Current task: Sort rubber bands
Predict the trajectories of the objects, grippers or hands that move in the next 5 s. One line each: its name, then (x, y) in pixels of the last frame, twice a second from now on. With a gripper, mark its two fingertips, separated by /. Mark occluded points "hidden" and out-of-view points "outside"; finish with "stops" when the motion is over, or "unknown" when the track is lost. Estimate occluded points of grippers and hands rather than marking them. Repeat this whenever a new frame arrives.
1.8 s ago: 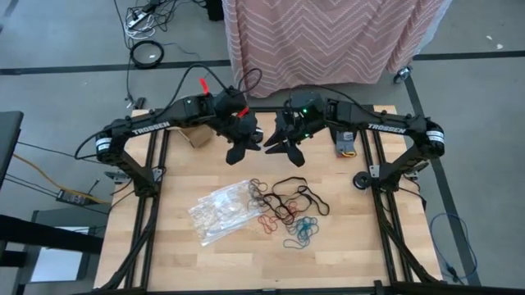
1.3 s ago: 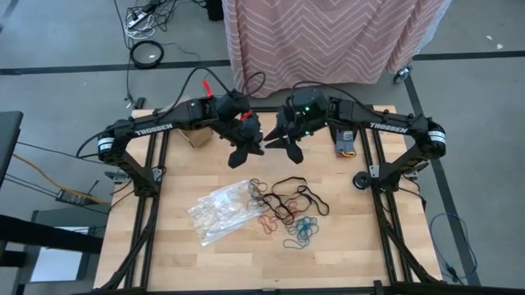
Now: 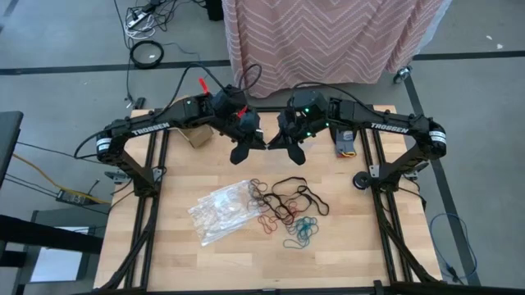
clear plastic zip bag: (289, 147) (289, 147) (288, 146) (287, 146) (284, 146) (274, 145) (261, 142) (253, 141) (254, 137) stops
robot's left gripper: (265, 146)/(265, 149) (263, 147)/(263, 149) (263, 145)/(263, 147) (266, 145)/(266, 145) (266, 144)/(266, 144) (261, 140)/(261, 140) (245, 131)/(245, 131) (239, 130)/(239, 130) (236, 124)/(236, 125) (242, 111)/(244, 120) (248, 120)/(248, 130)
robot's right gripper: (268, 147)/(268, 147) (268, 146)/(267, 146) (267, 145)/(267, 145) (267, 145)/(267, 145) (271, 141)/(271, 141) (274, 142)/(274, 141) (278, 142)/(278, 142) (277, 142)/(277, 141) (276, 141)/(276, 140) (272, 138)/(272, 137) (272, 138)/(272, 138)

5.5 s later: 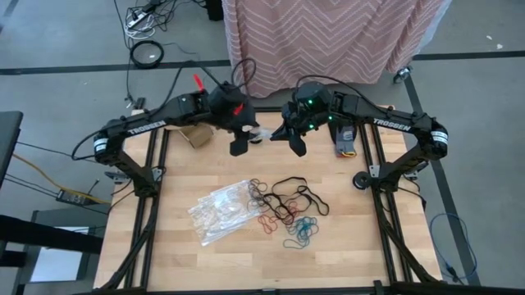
clear plastic zip bag: (258, 136) (258, 129) (261, 93) (272, 80) (267, 85) (270, 92) (273, 100) (265, 102) (264, 145) (262, 162) (259, 163)
robot's left gripper: (258, 127)/(259, 137) (256, 125)/(256, 125) (254, 97)/(254, 97) (264, 91)/(264, 91) (261, 91)/(261, 91) (274, 108)/(274, 108) (270, 106)/(270, 106) (269, 109)/(271, 112) (279, 134)/(282, 146) (252, 143)/(254, 151) (250, 158)/(253, 164)
robot's right gripper: (271, 138)/(271, 138) (271, 129)/(271, 127) (285, 102)/(286, 98) (282, 91)/(283, 89) (294, 94)/(291, 95) (292, 103)/(289, 105) (287, 112)/(287, 112) (290, 109)/(290, 109) (289, 112)/(289, 112) (295, 144)/(295, 144) (293, 155)/(293, 155)

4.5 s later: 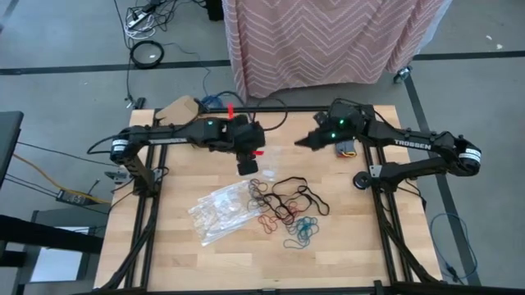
clear plastic zip bag: (262, 162) (259, 163) (259, 163) (259, 163) (259, 157) (258, 148) (259, 116) (257, 77) (253, 80) (258, 81) (266, 102)
robot's left gripper: (252, 143)/(254, 151) (250, 158)/(253, 164) (249, 167)/(254, 173) (251, 175)/(256, 182) (252, 176)/(256, 183) (253, 175)/(257, 182) (251, 138)/(257, 145) (255, 118)/(258, 120) (260, 111)/(257, 114) (252, 103)/(252, 103) (251, 101)/(250, 101)
robot's right gripper: (295, 144)/(295, 144) (293, 155)/(293, 155) (282, 147)/(285, 146) (276, 144)/(279, 138) (271, 153)/(274, 149) (274, 156)/(274, 156) (278, 112)/(278, 112) (286, 78)/(286, 78) (274, 89)/(274, 89) (272, 103)/(272, 103) (270, 121)/(270, 121)

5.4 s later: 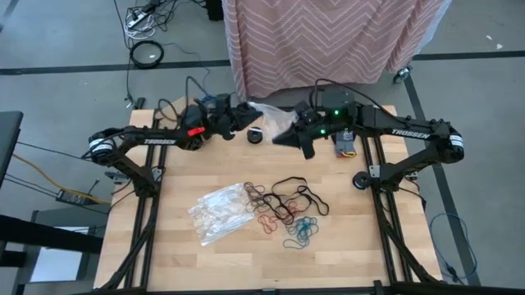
clear plastic zip bag: (272, 122) (270, 154) (264, 179) (252, 191) (251, 195) (256, 198) (268, 194) (277, 184) (282, 174) (277, 169) (271, 164)
robot's left gripper: (263, 114)/(263, 114) (265, 138)/(265, 138) (250, 176)/(250, 176) (247, 184)/(247, 184) (247, 190)/(247, 190) (251, 185)/(251, 185) (251, 174)/(252, 177) (258, 164)/(259, 175) (268, 150)/(269, 162) (270, 151)/(271, 157) (268, 150)/(268, 150)
robot's right gripper: (274, 143)/(274, 142) (305, 154)/(306, 147) (294, 154)/(292, 146) (273, 167)/(267, 159) (262, 172)/(255, 165) (259, 178)/(257, 176) (270, 176)/(270, 176) (281, 169)/(281, 169) (274, 156)/(274, 156) (272, 155)/(272, 155) (271, 155)/(270, 154)

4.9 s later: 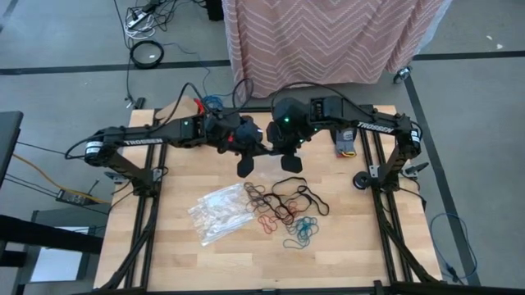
clear plastic zip bag: (274, 166) (258, 156) (246, 153) (245, 157) (243, 161) (231, 162) (228, 165) (225, 164) stops
robot's left gripper: (270, 151)/(270, 151) (256, 149)/(256, 149) (247, 141)/(247, 141) (249, 144)/(249, 144) (247, 144)/(247, 144) (244, 145)/(244, 145) (251, 152)/(251, 152) (255, 162)/(255, 162) stops
robot's right gripper: (271, 155)/(271, 155) (269, 143)/(269, 135) (266, 143)/(266, 143) (262, 146)/(262, 146) (264, 162)/(264, 160) (255, 174)/(252, 166) (242, 172)/(240, 165) (240, 165)/(239, 158) stops

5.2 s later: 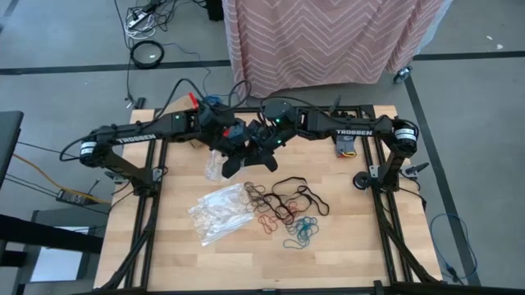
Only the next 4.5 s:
clear plastic zip bag: (223, 164) (230, 161) (237, 157) (241, 149) (243, 140) (245, 132) (244, 131) (242, 130) (243, 135) (245, 142)
thick black rubber band: (290, 187) (290, 187) (290, 187) (290, 187) (290, 187) (290, 187) (289, 187) (289, 187) (292, 174) (295, 158)
robot's left gripper: (256, 164)/(256, 164) (247, 163)/(247, 163) (238, 146)/(238, 146) (236, 130)/(236, 130) (229, 115)/(229, 115) (231, 119)/(231, 119) (232, 119)/(232, 119) (231, 120)/(231, 120) (232, 121)/(232, 121) (236, 129)/(236, 129)
robot's right gripper: (241, 163)/(239, 157) (249, 169)/(248, 163) (258, 152)/(257, 146) (284, 153)/(285, 145) (289, 180)/(289, 174) (297, 174)/(300, 170) (296, 165)/(300, 163) (297, 178)/(301, 176) (303, 183)/(306, 182) (293, 156)/(294, 156)

